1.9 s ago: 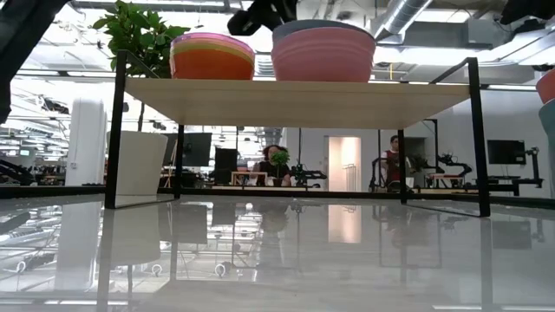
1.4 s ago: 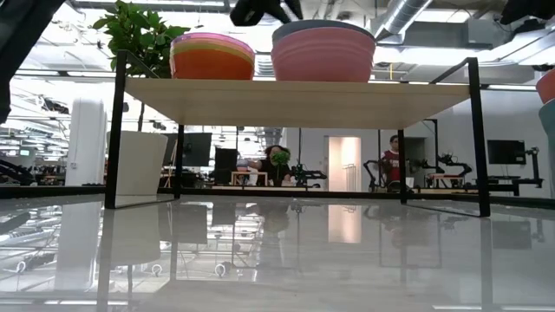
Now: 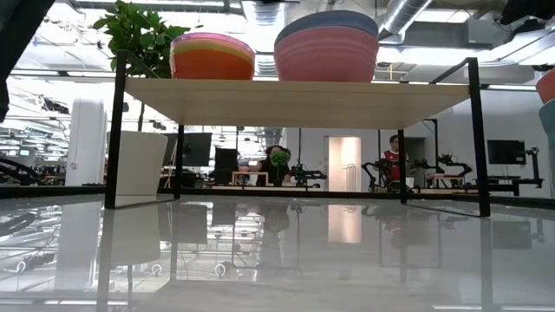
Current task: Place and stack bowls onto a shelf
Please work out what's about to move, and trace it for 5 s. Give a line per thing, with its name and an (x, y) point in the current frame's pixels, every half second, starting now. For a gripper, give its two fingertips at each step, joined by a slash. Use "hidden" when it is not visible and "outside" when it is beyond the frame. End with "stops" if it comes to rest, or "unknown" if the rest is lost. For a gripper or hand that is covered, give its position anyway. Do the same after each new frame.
coral red bowl: (550, 90) (550, 90) (550, 90) (550, 90) (550, 83) (533, 10) (473, 43) (475, 69) (477, 95) hidden hidden
teal bowl: (551, 121) (551, 121) (551, 121) (551, 121) (552, 114) (539, 43) (464, 91) (468, 120) (472, 149) (485, 156) (500, 158)
robot's left gripper: outside outside outside (529, 109)/outside outside (532, 58)/(533, 57) (365, 91)/(366, 91) (336, 145)/(343, 144) (348, 125)/(348, 125) (376, 69)/(377, 69) (402, 39)/(402, 39)

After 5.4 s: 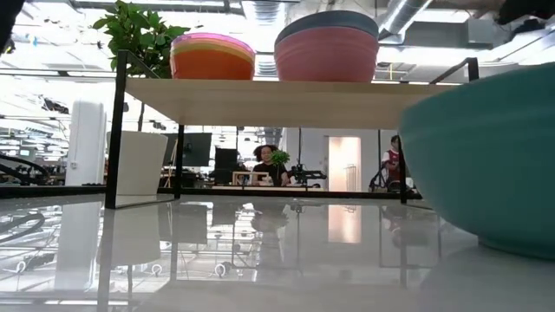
coral red bowl: hidden hidden (325, 6) (327, 17) (328, 26) stops
robot's left gripper: outside outside (287, 10)/(287, 10) (295, 34)/(295, 34) (292, 41)/(294, 40) (285, 37)/(296, 29) (291, 11)/(291, 11) (291, 51)/(291, 51) outside outside (375, 14)/(375, 14)

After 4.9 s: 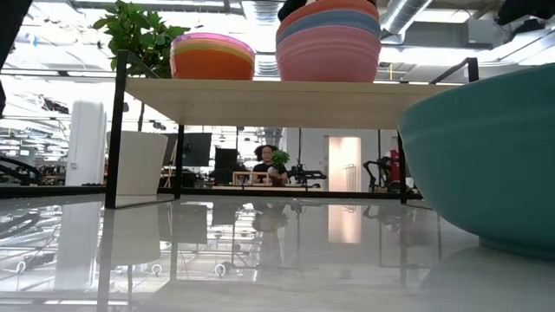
teal bowl: (510, 162) (510, 162) (510, 162) (510, 162) (511, 162) (515, 162) (503, 160) (520, 76) hidden hidden (322, 5)
robot's left gripper: (375, 8)/(375, 8) (381, 15)/(381, 15) outside outside (418, 94)/(474, 55) (387, 125)/(437, 99) (403, 171)/(435, 158) (491, 85)/(491, 85) outside outside (290, 28)/(290, 28)

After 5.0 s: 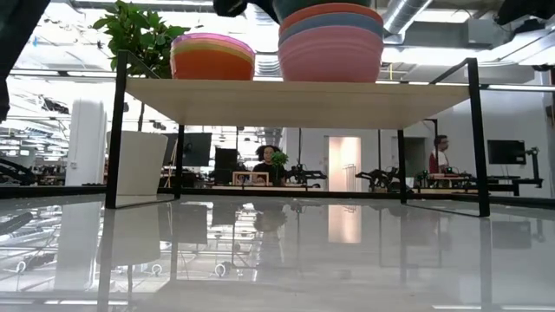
robot's left gripper: (289, 28)/(289, 28) (288, 40)/(288, 40) (290, 40)/(295, 36) (296, 19)/(306, 8) outside (331, 8)/(333, 6) (346, 19)/(346, 19) outside outside outside outside
robot's right gripper: (505, 16)/(504, 26) (504, 16)/(502, 26) (504, 16)/(502, 26) (491, 6)/(489, 17) outside outside outside outside outside outside outside

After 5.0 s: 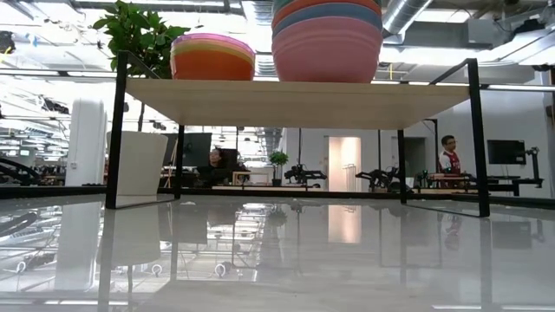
robot's left gripper: outside outside (144, 11)/(144, 11) (138, 27)/(138, 27) (132, 19)/(132, 19) (132, 21)/(132, 21) (133, 39)/(133, 39) (129, 55)/(129, 55) (131, 70)/(131, 70) (129, 92)/(129, 92) (117, 82)/(117, 82)
robot's right gripper: outside outside outside outside outside outside (460, 1)/(454, 15) (444, 36)/(440, 48) (435, 57)/(432, 67) (433, 60)/(430, 70) (432, 63)/(429, 73)

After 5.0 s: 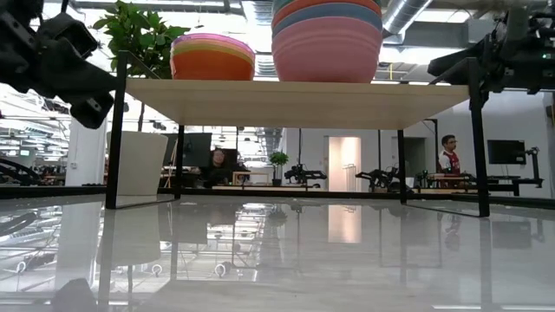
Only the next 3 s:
robot's right gripper: (432, 63)/(429, 73) (428, 88)/(427, 96) stops

